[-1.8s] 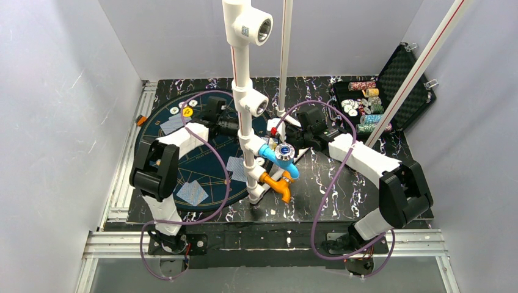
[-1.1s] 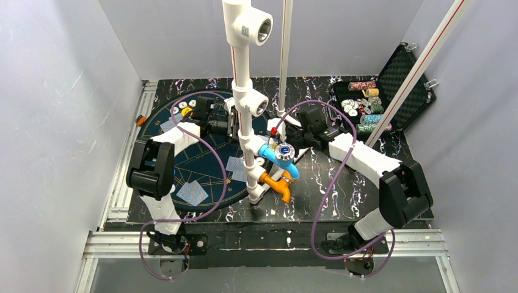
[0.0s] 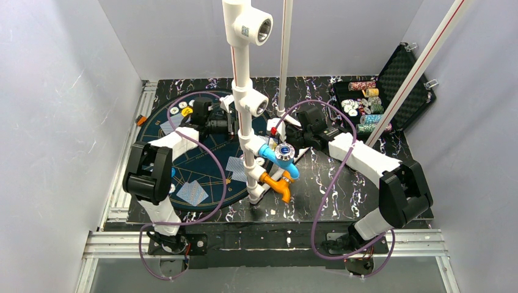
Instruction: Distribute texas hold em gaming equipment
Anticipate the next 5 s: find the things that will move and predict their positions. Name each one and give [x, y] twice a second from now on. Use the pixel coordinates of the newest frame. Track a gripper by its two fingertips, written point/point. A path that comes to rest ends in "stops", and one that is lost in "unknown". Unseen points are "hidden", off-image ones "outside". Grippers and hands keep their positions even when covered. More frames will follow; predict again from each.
red diamonds playing card: [260, 138] [255, 137] [250, 137] [237, 137] [203, 138] [169, 139] hidden hidden [175, 152] stops
left gripper: [250, 133]/[250, 134] [246, 133]/[246, 135] [242, 133]/[241, 135] [229, 134]/[229, 136] [197, 137]/[196, 138] [165, 139]/[164, 140] [173, 148]/[171, 149] [179, 153]/[173, 155] [185, 148]/[176, 154] [215, 135]/[207, 145] [253, 128]/[249, 138]

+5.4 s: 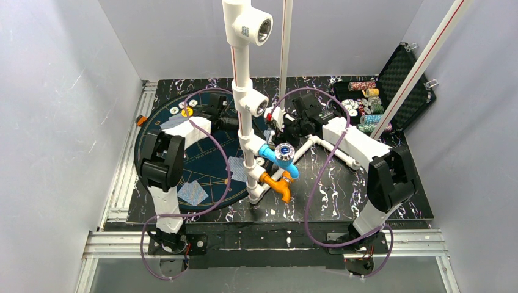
left gripper: [263, 131]/[260, 140] [261, 133]/[258, 139] [259, 134]/[258, 138] [264, 135]/[261, 142] [261, 136]/[259, 140] [259, 135]/[258, 139] [262, 135]/[260, 141] [262, 136]/[260, 141] [260, 137]/[259, 140] [256, 136]/[255, 139] [254, 138]/[253, 140]

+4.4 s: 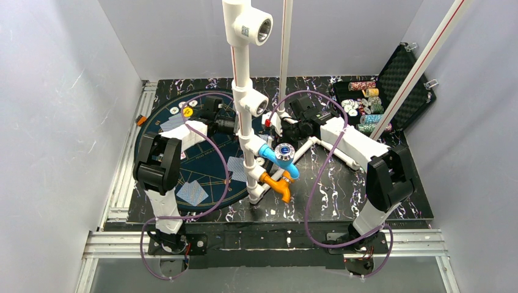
black-suit playing card with many pips: [265, 141] [264, 141] [263, 142] hidden hidden hidden hidden hidden [190, 146] stops
left gripper: [257, 136]/[256, 138] [255, 137]/[254, 139] [251, 138]/[250, 140] [229, 138]/[228, 139] [207, 137]/[205, 138] [185, 137]/[183, 138] [210, 136]/[207, 139] [234, 135]/[231, 140] [259, 135]/[256, 141] [258, 134]/[257, 137] [251, 131]/[250, 135]

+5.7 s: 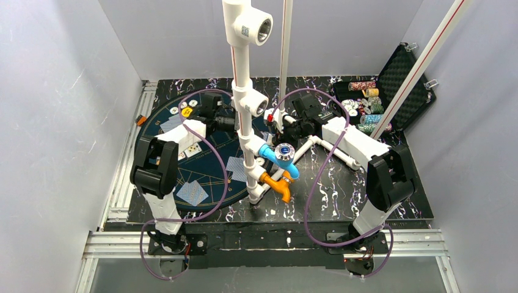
black-suit playing card with few pips: [265, 138] [263, 138] [262, 138] [262, 138] [262, 138] [260, 136] [257, 134] [257, 133] [242, 130] [226, 127] [210, 125]
left gripper: [257, 133]/[256, 137] [253, 134]/[252, 137] [251, 133]/[249, 137] [255, 136]/[254, 140] [257, 137]/[255, 140] [251, 134]/[251, 136] [248, 131]/[247, 133] [246, 131]/[246, 133] [235, 131]/[234, 133] [223, 130]/[222, 133] [209, 132]/[208, 134]

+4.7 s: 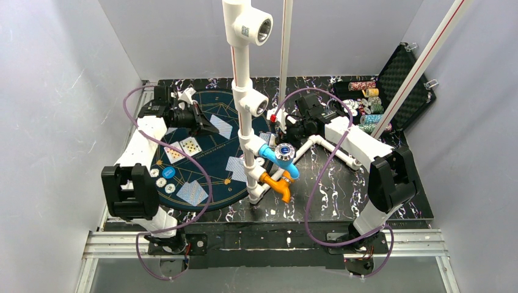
black-suit playing card with few pips: [220, 126] hidden hidden hidden hidden [204, 138] stops
left gripper: [219, 130]/[218, 133] [208, 134]/[207, 136] [208, 140]/[206, 142] [207, 147]/[204, 148] [214, 150]/[201, 155] [236, 127]/[231, 138] [258, 131]/[255, 140] [255, 133]/[254, 138] [252, 133]/[250, 136] [250, 131]/[247, 138] [262, 136]/[260, 140]

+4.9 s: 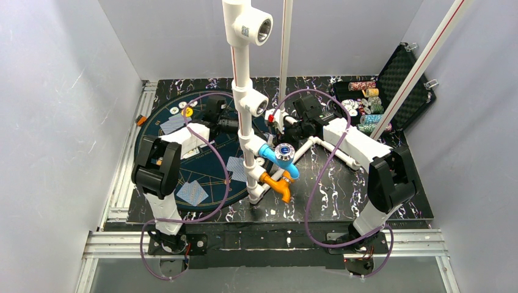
blue-backed playing card: [266, 139] [264, 139] [259, 137] [242, 126] [230, 137] [223, 143] stops
left gripper: [263, 136]/[261, 141] [257, 136]/[255, 139] [250, 135]/[249, 136] [235, 125]/[234, 128] [223, 132]/[222, 134] [218, 135]/[215, 137] [222, 129]/[215, 134] [238, 126]/[231, 132] [264, 130]/[260, 138] [264, 136]/[261, 142] [255, 133]/[254, 136]

